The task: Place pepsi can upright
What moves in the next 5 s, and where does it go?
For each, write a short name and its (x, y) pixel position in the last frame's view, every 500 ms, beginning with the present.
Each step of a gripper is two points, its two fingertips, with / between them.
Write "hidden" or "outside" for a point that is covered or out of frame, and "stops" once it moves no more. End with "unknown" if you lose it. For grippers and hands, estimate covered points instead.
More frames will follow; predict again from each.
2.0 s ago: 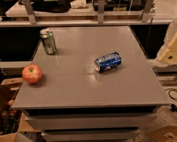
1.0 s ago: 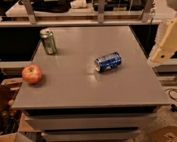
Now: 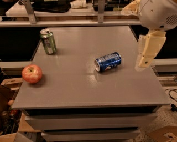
blue pepsi can: (108, 62) (108, 62) (108, 62) (108, 62) (108, 62) (108, 62) (108, 62) (108, 63) (107, 60) (106, 55) (105, 50)
robot gripper with cream fingers: (138, 69)/(121, 13) (138, 67)/(117, 12) (131, 64)/(104, 16) (125, 68)/(96, 28) (120, 73)/(92, 40) (117, 78)/(91, 47) (115, 80)/(92, 52) (112, 79)/(95, 55) (109, 74)/(96, 53) (106, 67)/(96, 49) (103, 60)/(95, 45)

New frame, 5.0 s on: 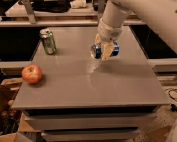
blue pepsi can: (105, 50) (102, 44) (100, 42) (95, 45) (87, 49) (79, 49) (74, 51) (75, 53) (76, 54) stops
robot gripper with cream fingers: (103, 60)/(95, 45) (98, 53)/(93, 36) (95, 52)/(91, 34) (89, 54)/(87, 36) (79, 55)/(80, 40) (70, 54)/(74, 40) (65, 54)/(71, 40) (66, 56)/(72, 43) (67, 57)/(74, 44) stops

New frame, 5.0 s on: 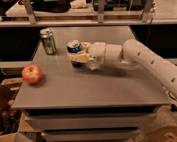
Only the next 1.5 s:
robot gripper with cream fingers: (68, 56)/(75, 44) (67, 60)/(76, 42) (69, 65)/(80, 39) (71, 67)/(82, 38)

